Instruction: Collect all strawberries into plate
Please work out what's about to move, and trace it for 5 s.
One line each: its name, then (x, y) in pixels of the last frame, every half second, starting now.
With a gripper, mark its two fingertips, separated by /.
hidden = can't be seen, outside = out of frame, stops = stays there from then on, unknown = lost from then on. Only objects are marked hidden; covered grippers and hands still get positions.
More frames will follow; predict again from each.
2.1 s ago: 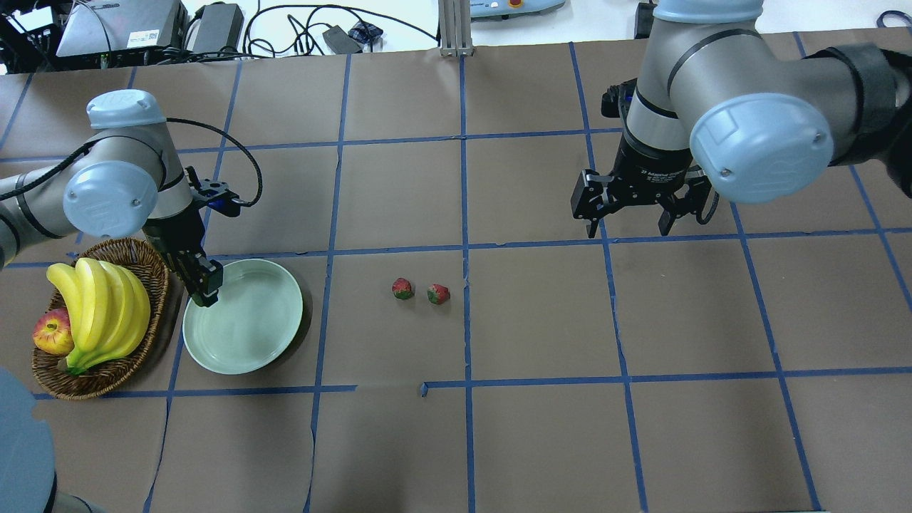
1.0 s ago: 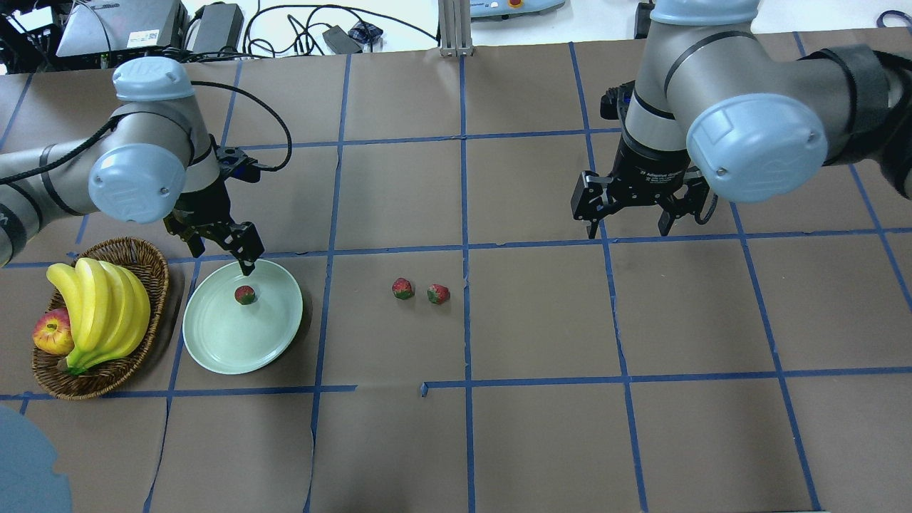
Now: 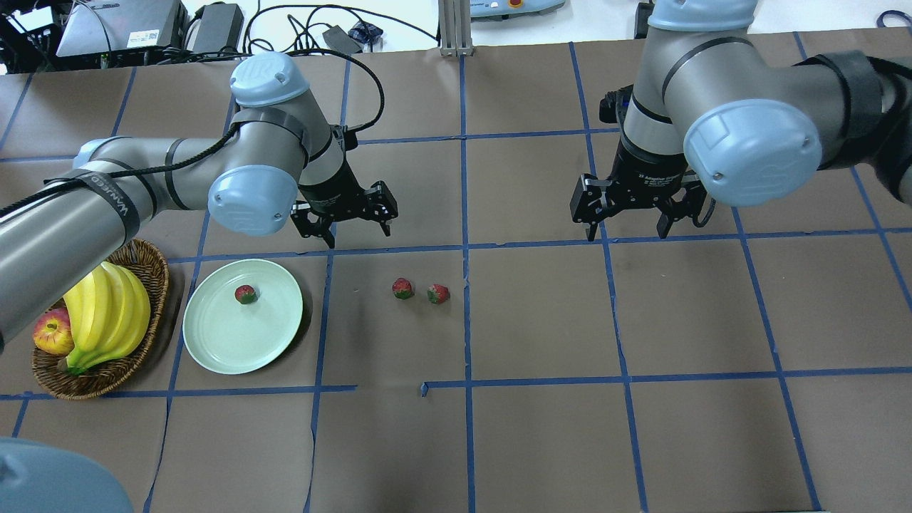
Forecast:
red strawberry: (403, 289) (403, 289) (403, 289) (403, 289) (396, 287) (361, 293) (322, 302) (282, 310) stops
robot's left gripper: (333, 243)/(384, 232) (365, 263)/(413, 249) (376, 278)/(421, 264) (390, 288)/(419, 281) (389, 289)/(407, 285) (321, 269)/(340, 269) (244, 281)/(262, 285) (233, 290)/(261, 298) (227, 244)/(278, 256) (300, 233)/(351, 247) (374, 242)/(420, 256)

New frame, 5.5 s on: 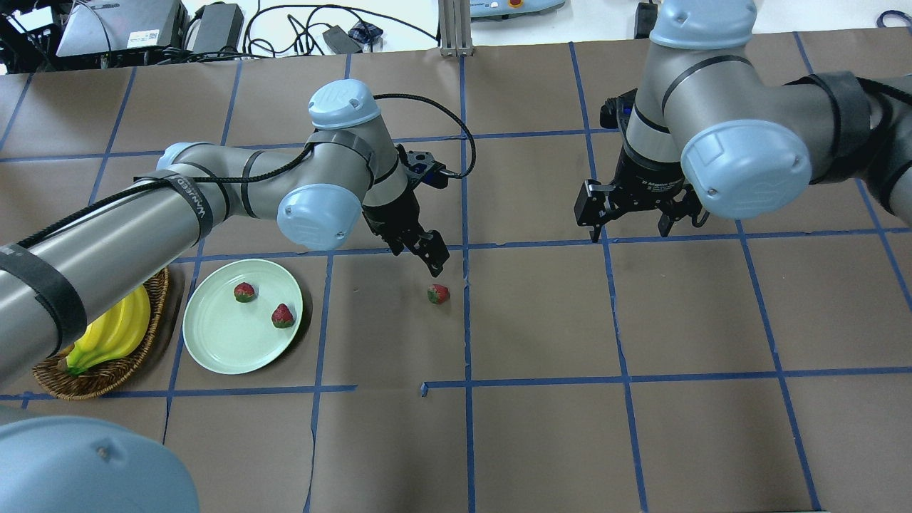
red strawberry: (437, 294) (437, 294) (438, 294) (439, 295) (428, 288) (382, 268) (304, 261) (240, 285) (227, 310) (229, 325) (229, 325)
robot's left gripper: (399, 252)/(437, 271) (407, 272)/(441, 291) (421, 282)/(452, 297) (432, 291)/(443, 297) (425, 285)/(437, 291) (396, 261)/(408, 268) (298, 252)/(310, 259) (223, 282)/(234, 289) (224, 294)/(236, 302) (216, 270)/(249, 289) (193, 219)/(241, 236)

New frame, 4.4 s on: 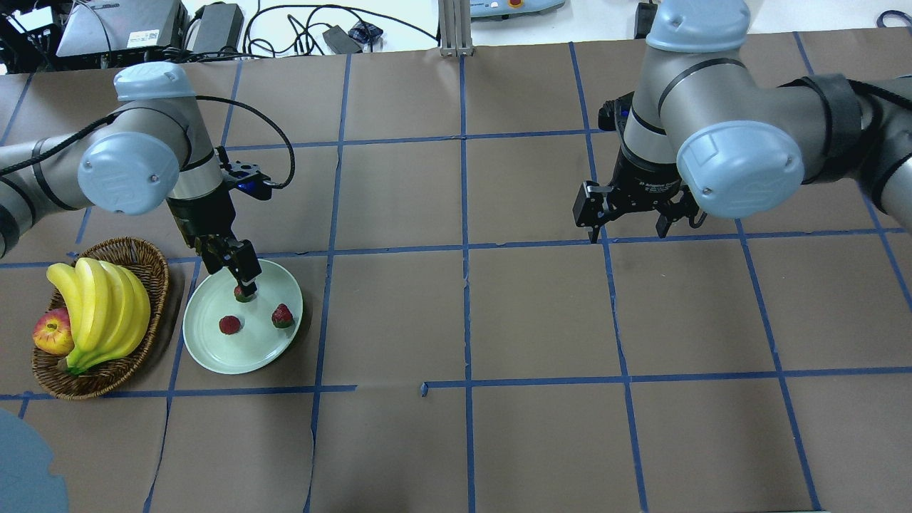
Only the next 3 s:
robot's left gripper: (220, 276)/(248, 293) (196, 224)/(241, 243) (189, 193)/(253, 195) (178, 178)/(251, 176) (207, 192)/(277, 186) stops
robot's right gripper: (595, 238)/(657, 233) (595, 233)/(658, 228) (617, 200)/(686, 193) (636, 171)/(716, 161) (630, 169)/(708, 159) (625, 157)/(702, 148) (625, 155)/(702, 146)

